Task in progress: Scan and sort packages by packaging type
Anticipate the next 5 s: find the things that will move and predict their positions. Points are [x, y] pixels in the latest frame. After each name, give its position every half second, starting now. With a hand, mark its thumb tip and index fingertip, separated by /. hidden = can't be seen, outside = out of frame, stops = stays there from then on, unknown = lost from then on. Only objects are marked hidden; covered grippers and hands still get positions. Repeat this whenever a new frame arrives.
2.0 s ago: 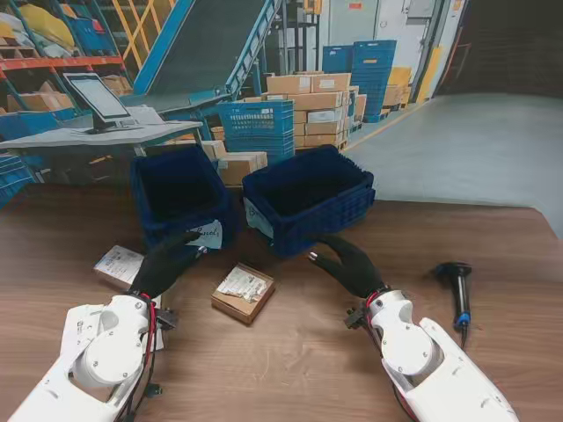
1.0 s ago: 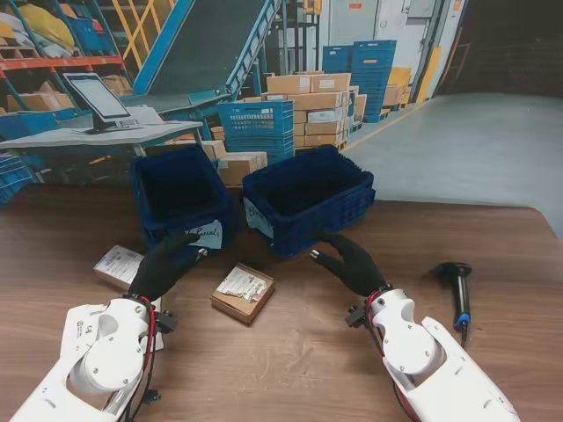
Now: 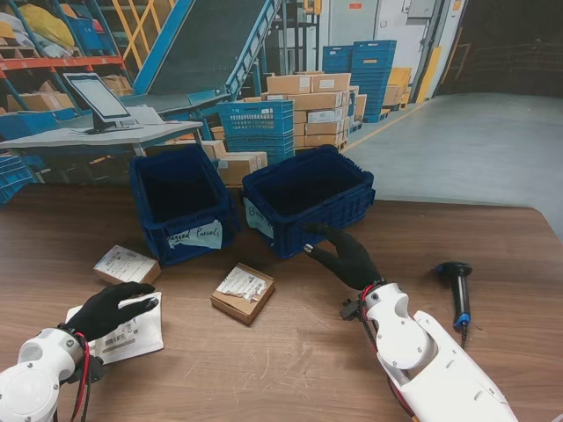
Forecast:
white mailer bag: [113, 331] [113, 331] [113, 331] [113, 331] [113, 331] [113, 331] [113, 333] [114, 335] [114, 338] [113, 340] [112, 344]
left hand: [156, 302]/[153, 288] [145, 310]/[143, 299] [125, 306]/[122, 293] [118, 306]/[115, 291] [116, 311]/[111, 291] [108, 325]/[112, 298] [106, 331]/[113, 302] [107, 331]/[113, 304] [108, 332]/[113, 307] [100, 340]/[101, 311] [86, 354]/[82, 318]

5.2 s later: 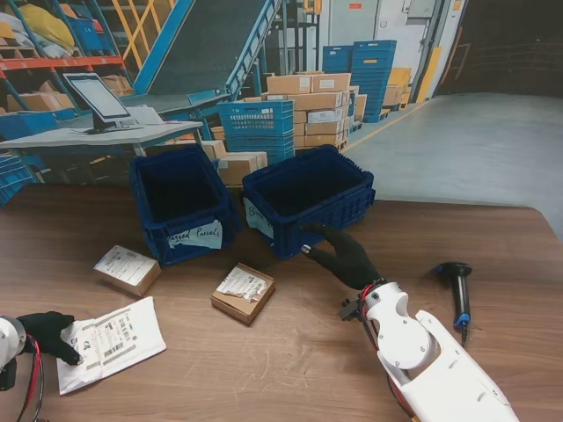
white mailer bag: [111, 345] [112, 356] [113, 364] [117, 349] [120, 333] [122, 321] [115, 311] [115, 298] [145, 278] [183, 260] [223, 257]
left hand: [79, 361]/[72, 321] [73, 357]/[77, 327] [72, 362]/[82, 333] [74, 347]/[82, 322] [78, 331]/[83, 308] [84, 316]/[87, 294] [82, 302]/[85, 280] [88, 285]/[90, 265] [118, 265]/[116, 247] [158, 248]/[152, 232] [203, 243]/[194, 227]
right hand: [304, 248]/[302, 228] [306, 246]/[305, 226] [309, 245]/[307, 225] [308, 246]/[306, 226] [307, 247]/[305, 227] [306, 248]/[304, 228] [306, 248]/[304, 228] [308, 247]/[307, 227] [311, 246]/[309, 226] [314, 245]/[312, 226] [319, 243]/[317, 224]

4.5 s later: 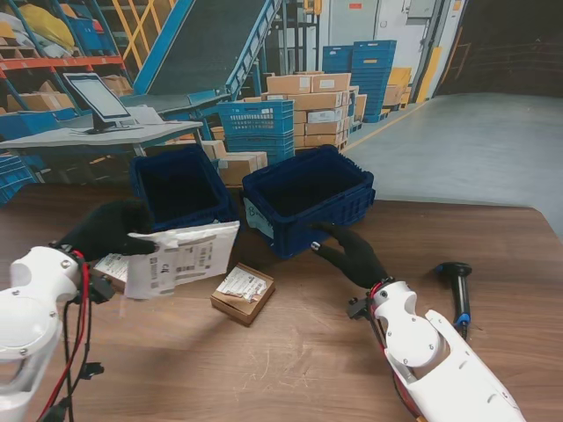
white mailer bag: [180, 260] [220, 257] [241, 276] [258, 299] [274, 320] [281, 336] [282, 348] stops
left hand: [155, 248]/[149, 232] [200, 244]/[190, 228] [220, 260]/[213, 244] [236, 282]/[230, 267] [248, 306]/[244, 290] [248, 325]/[247, 307] [247, 334]/[250, 315] [249, 333]/[252, 315] [250, 323]/[252, 306] [249, 313]/[249, 297] [249, 297]/[247, 278]
right hand: [313, 245]/[311, 226] [318, 243]/[317, 224] [322, 241]/[321, 223] [325, 240]/[325, 222] [325, 240]/[325, 222] [326, 240]/[326, 222] [326, 240]/[326, 222] [326, 240]/[326, 222] [325, 241]/[325, 222] [324, 241]/[324, 222] [331, 239]/[334, 220]

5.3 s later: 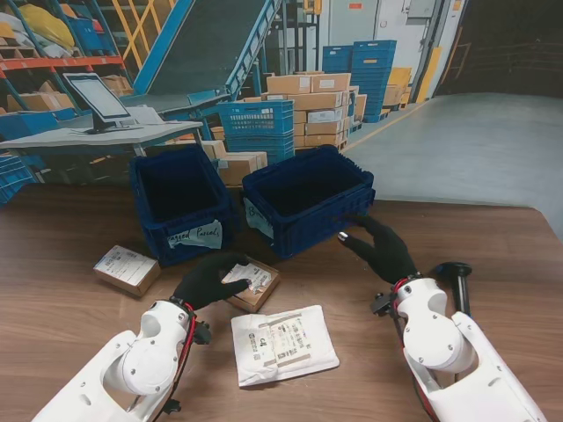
black and blue barcode scanner: [457, 289] hidden [457, 289] [457, 289] [457, 289] [457, 289] [456, 289] [457, 283] [455, 276] [450, 270] [439, 265]
left hand: [250, 282]/[248, 261] [261, 285]/[259, 262] [271, 286]/[268, 261] [275, 286]/[273, 260] [281, 280]/[276, 256] [280, 282]/[274, 257] [270, 281]/[267, 258] [253, 280]/[252, 258] [248, 276]/[246, 256] [244, 271]/[242, 253] [243, 271]/[241, 253]
right hand: [340, 236]/[348, 217] [388, 239]/[403, 218] [437, 253]/[454, 237] [457, 271]/[472, 257] [464, 289]/[482, 278] [454, 298]/[472, 288] [444, 292]/[459, 276] [451, 288]/[449, 262] [454, 280]/[451, 252] [454, 277]/[447, 246] [446, 277]/[435, 243]

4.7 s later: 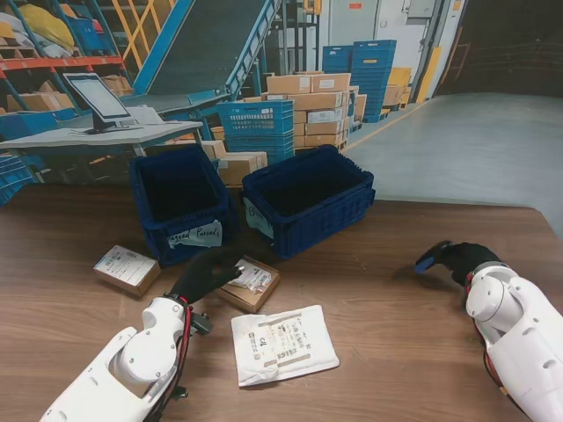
black and blue barcode scanner: [447, 267] [432, 264] [418, 260] [403, 261] [387, 274] [367, 287] [349, 302] [336, 308] [329, 321] [325, 334] [324, 336]
left hand: [242, 269]/[240, 252] [244, 272]/[242, 254] [247, 275]/[245, 255] [249, 277]/[247, 256] [251, 278]/[249, 257] [253, 281]/[251, 260] stops
right hand: [453, 277]/[444, 244] [440, 276]/[429, 242] [427, 276]/[413, 240] [413, 279]/[397, 243] [399, 292]/[381, 254] [382, 306]/[364, 266] [365, 322]/[345, 280] [354, 327]/[334, 285] [348, 338]/[327, 298] [345, 350]/[323, 310] [344, 352]/[322, 312]

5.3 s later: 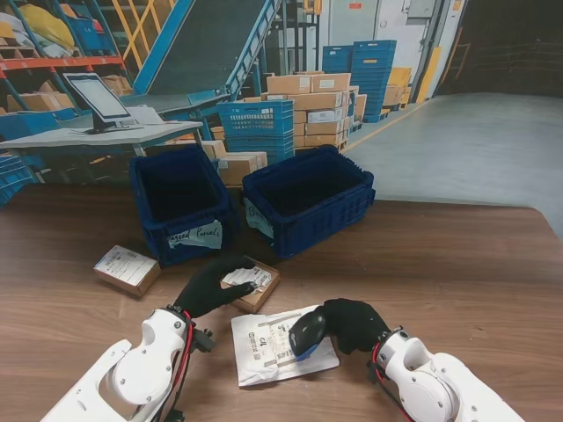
white mailer bag: [284, 345] [284, 345] [284, 345] [285, 346] [287, 347] [293, 344] [295, 347] [293, 357] [291, 361] [285, 361] [282, 359]
black and blue barcode scanner: [325, 334] [327, 327] [336, 312] [345, 300] [347, 297] [350, 295] [351, 295] [352, 295] [352, 295] [350, 297] [348, 297]
left hand: [255, 285]/[254, 264] [257, 294]/[256, 273] [261, 323]/[263, 296] [258, 359]/[262, 325] [263, 374]/[266, 332] [269, 378]/[274, 331] [271, 367]/[278, 328] [269, 350]/[277, 326] [268, 339]/[277, 325] [268, 336]/[275, 325] [268, 334]/[274, 324]
right hand: [344, 350]/[322, 309] [346, 344]/[325, 304] [353, 337]/[335, 293] [360, 326]/[345, 281] [361, 323]/[347, 278] [364, 322]/[350, 276] [365, 322]/[352, 276] [366, 322]/[353, 276] [365, 322]/[352, 276] stops

